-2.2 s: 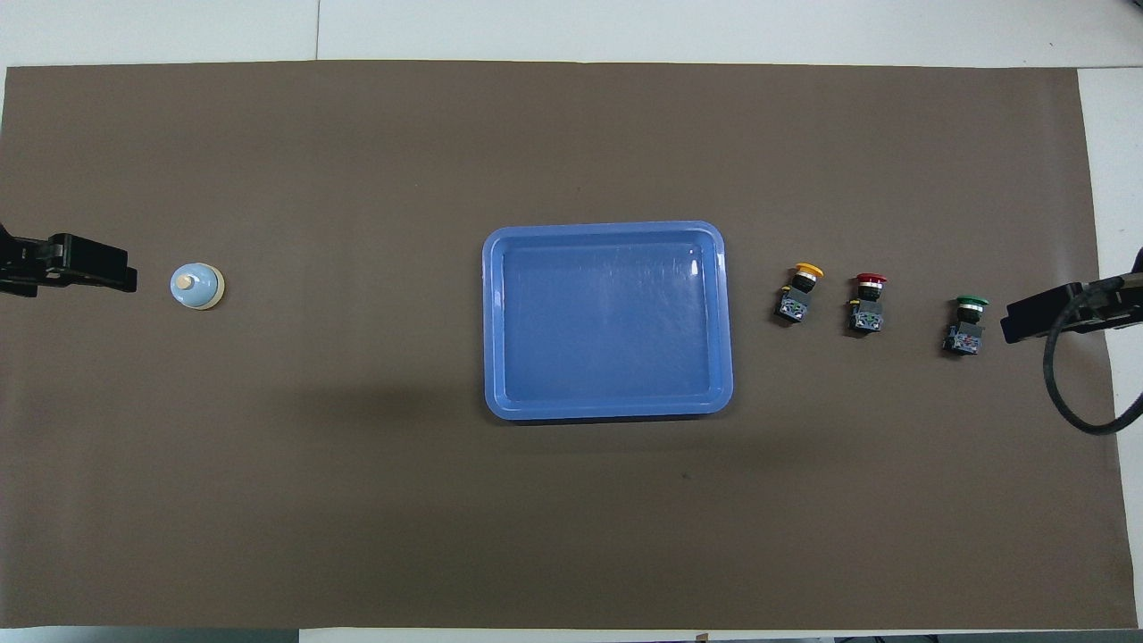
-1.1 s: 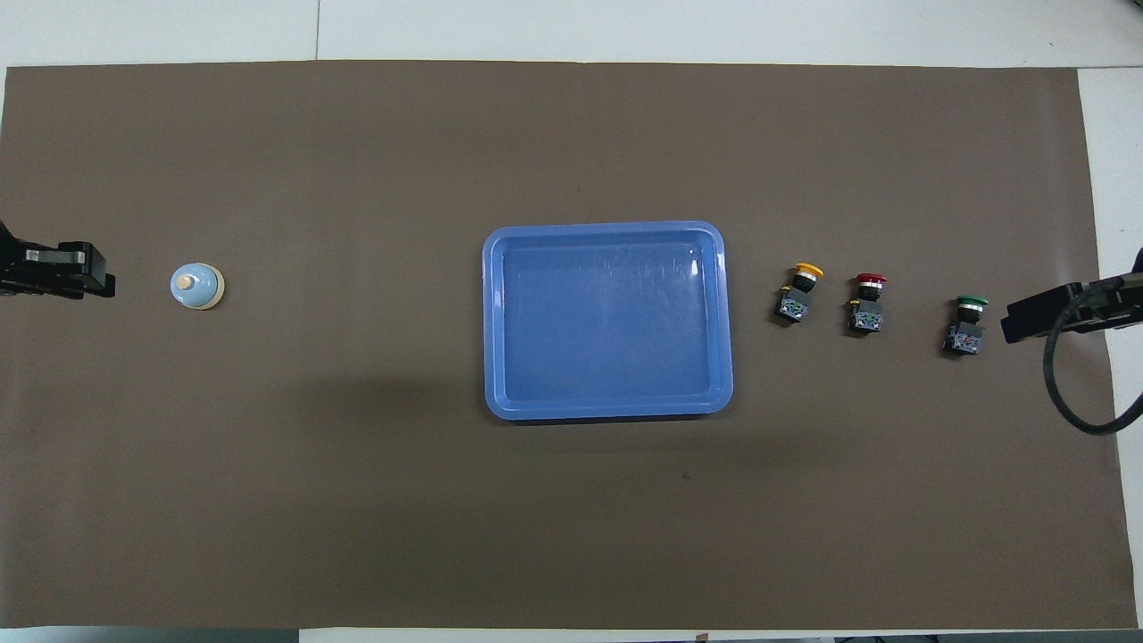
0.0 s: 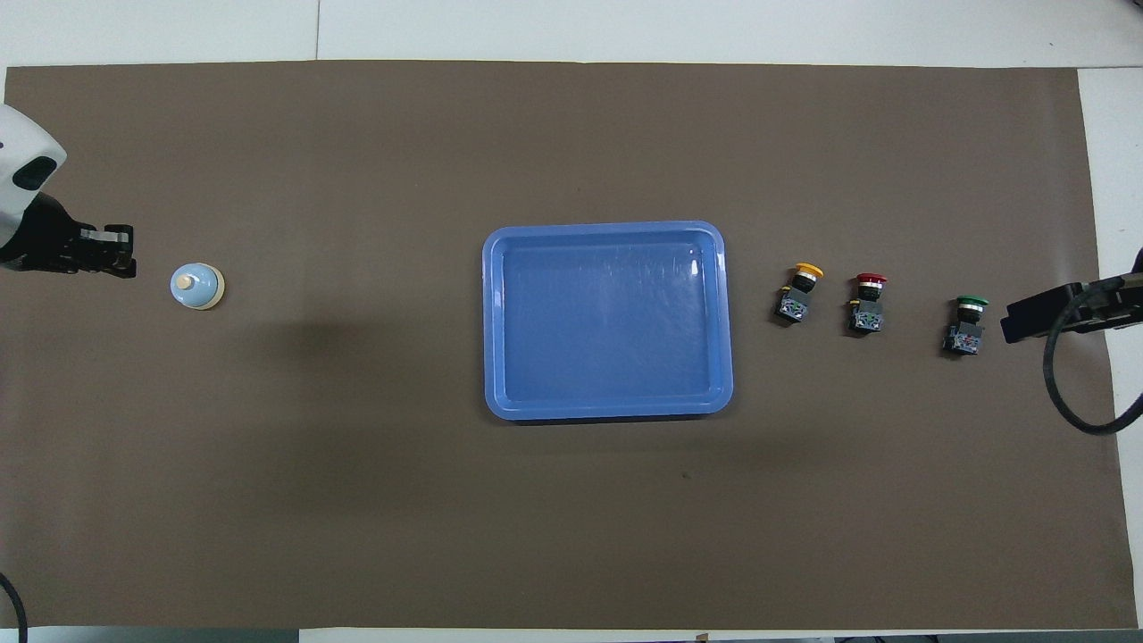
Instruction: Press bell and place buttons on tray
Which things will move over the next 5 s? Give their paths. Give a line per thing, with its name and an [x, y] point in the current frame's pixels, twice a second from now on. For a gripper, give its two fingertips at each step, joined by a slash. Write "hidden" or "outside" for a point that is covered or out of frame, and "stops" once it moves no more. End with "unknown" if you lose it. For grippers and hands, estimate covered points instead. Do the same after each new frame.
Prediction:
robot's left gripper: [119, 256]/[119, 256] [153, 258]/[153, 258] [176, 263]/[175, 263] [151, 247]/[125, 250] [96, 296]/[7, 302] [101, 318]/[9, 322] [104, 319]/[13, 323] [107, 320]/[16, 324] [111, 316]/[20, 318] stops
robot's right gripper: [1117, 317]/[1015, 329] [1117, 317]/[1015, 329] [1117, 317]/[1015, 329] [1118, 317]/[1016, 330] [1114, 318]/[1012, 331] [990, 310]/[903, 317] [861, 290]/[792, 288] [844, 301]/[779, 295] [829, 306]/[770, 297] [803, 305]/[775, 301] [733, 299]/[702, 301]

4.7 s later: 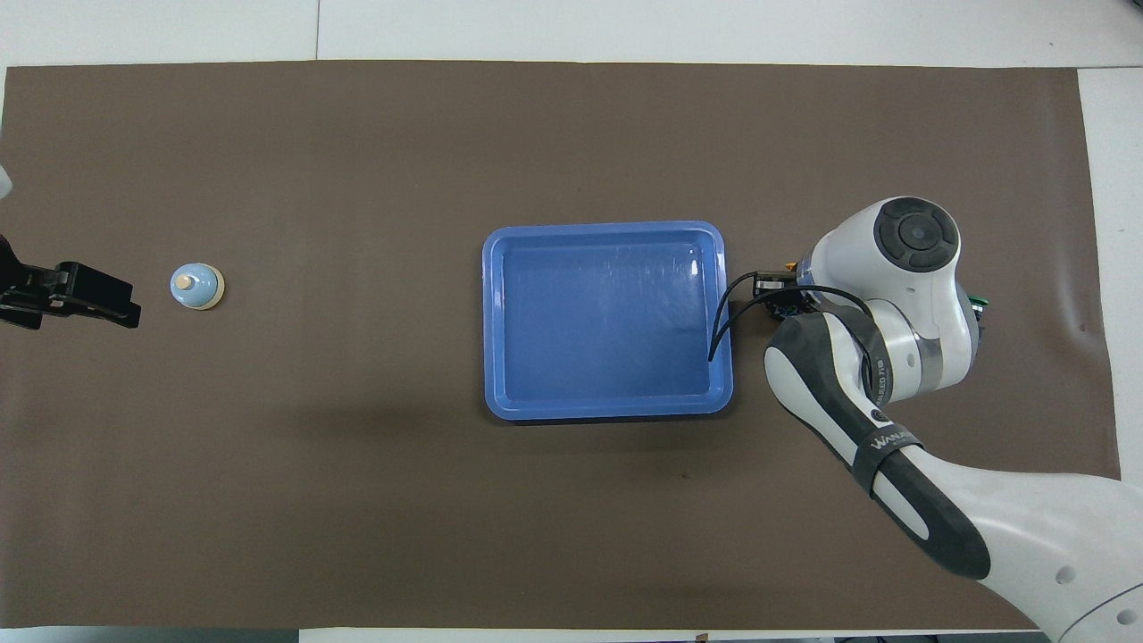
yellow-capped push button: [789, 289] hidden [688, 325] [688, 326] [688, 327] [688, 327] [688, 327] [688, 327] [688, 327] hidden hidden
red-capped push button: hidden [868, 304] [868, 304] [868, 304] hidden [868, 304] [868, 304] [868, 304] [815, 280] hidden hidden
robot's right gripper: [783, 297]/[753, 295] [705, 314]/[675, 318] [702, 328]/[674, 332] [715, 328]/[663, 335] [814, 286]/[743, 286] [934, 287]/[865, 283] [922, 300]/[858, 298] [885, 310]/[856, 309] [851, 287]/[822, 288] [691, 312]/[661, 312] [639, 324]/[611, 324]

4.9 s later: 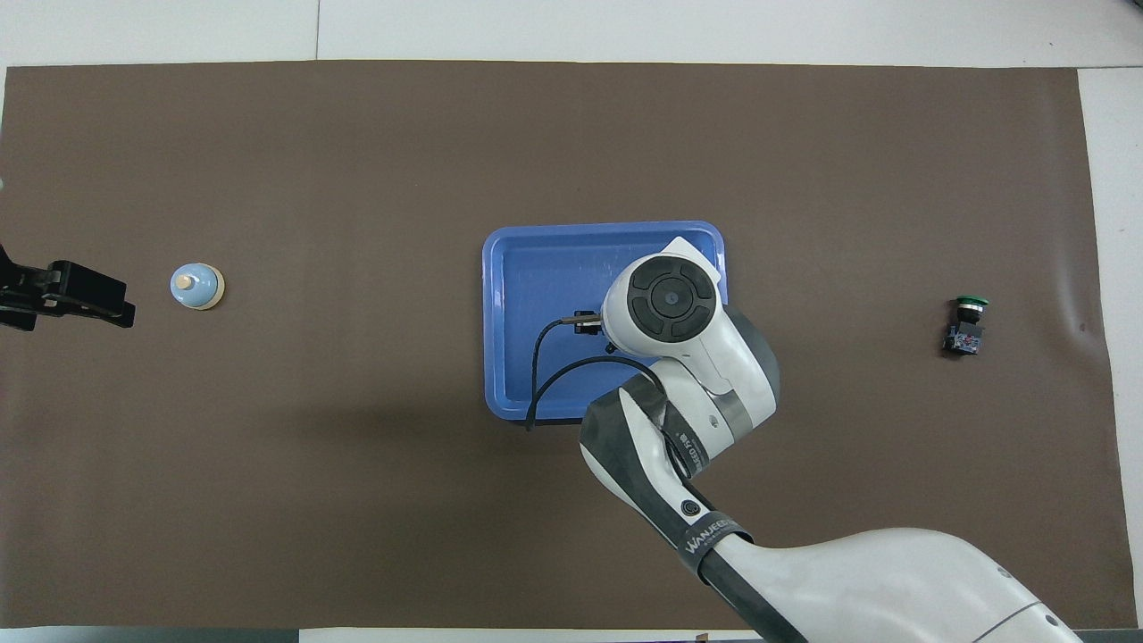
green-capped push button: [966, 325] [966, 325] [966, 325] [966, 325] [966, 325] [966, 325] [966, 325] [954, 298] hidden hidden hidden
robot's right gripper: [639, 324]/[612, 324] [645, 323]/[607, 320] [770, 291]/[699, 280] [995, 278]/[921, 272] [1002, 322]/[935, 310] [1013, 337]/[948, 324] [986, 338]/[958, 333] [976, 318]/[947, 314] [826, 274]/[792, 273] [633, 314]/[601, 314] [565, 323]/[538, 324]

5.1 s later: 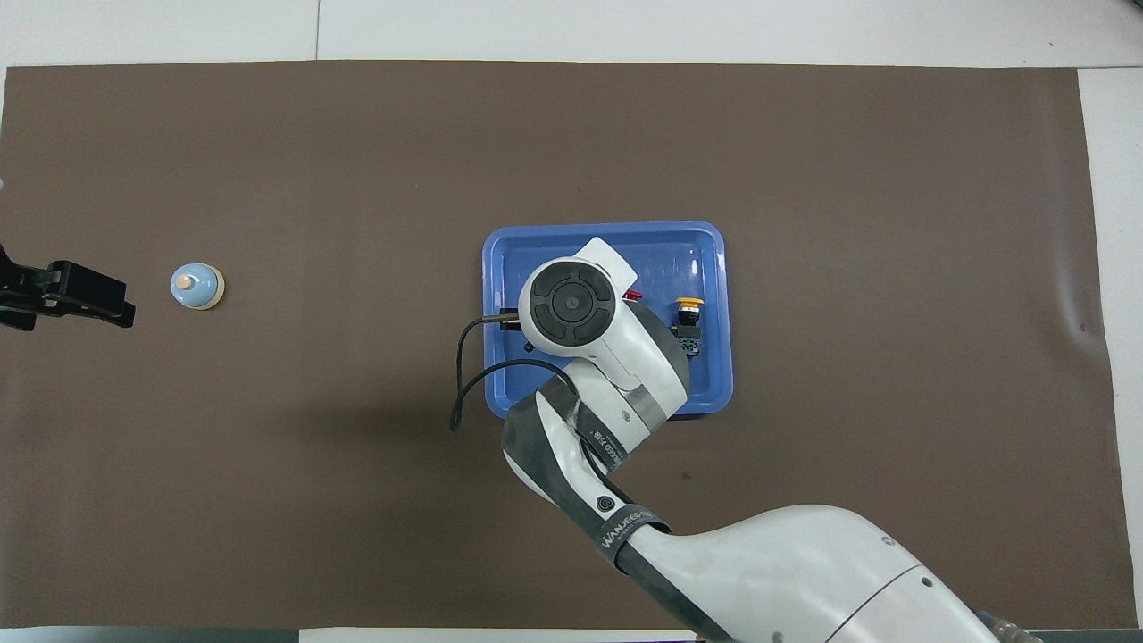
robot's left gripper: [117, 314]/[25, 319] [117, 314]/[25, 319] [117, 314]/[25, 319] [117, 314]/[25, 319] [120, 314]/[28, 319] [104, 309]/[59, 312] [76, 311]/[75, 311] [59, 301]/[58, 301] [91, 286]/[90, 286] [138, 279]/[137, 279] [170, 277]/[170, 277]
robot's right gripper: [569, 320]/[543, 321] [599, 312]/[552, 303] [800, 275]/[721, 271] [974, 293]/[883, 303] [1025, 327]/[927, 336] [1042, 324]/[942, 331] stops

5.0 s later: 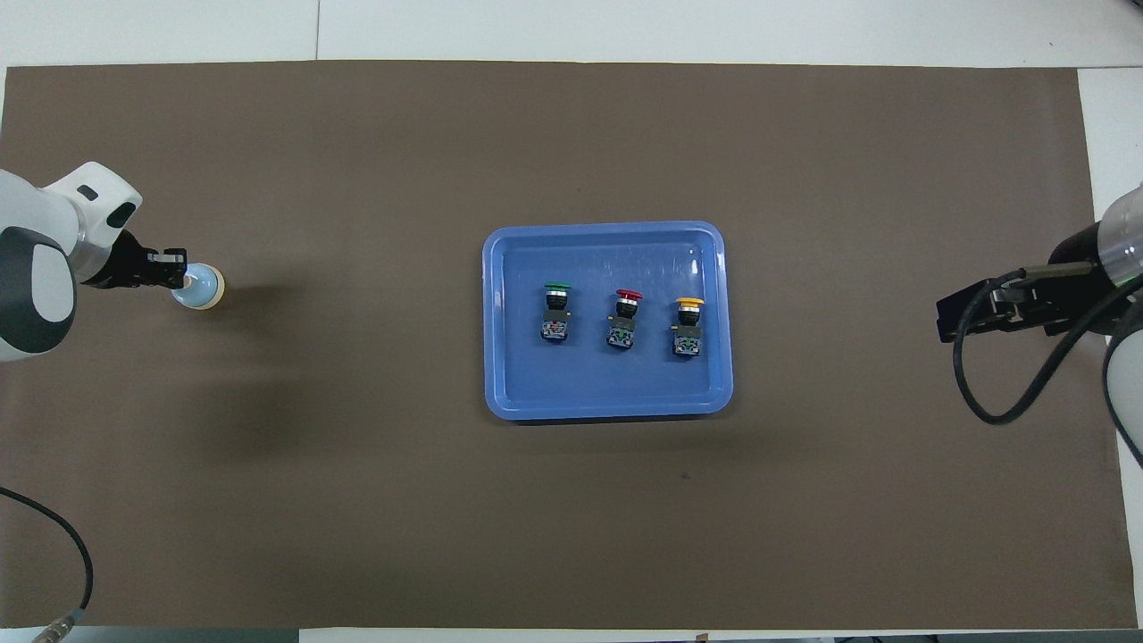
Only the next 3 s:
robot's left gripper: [171, 276]/[170, 276] [169, 278]/[169, 278] [116, 321]/[49, 326] [107, 337]/[18, 344] [111, 320]/[23, 327] [110, 311]/[21, 317] [104, 299]/[12, 304]

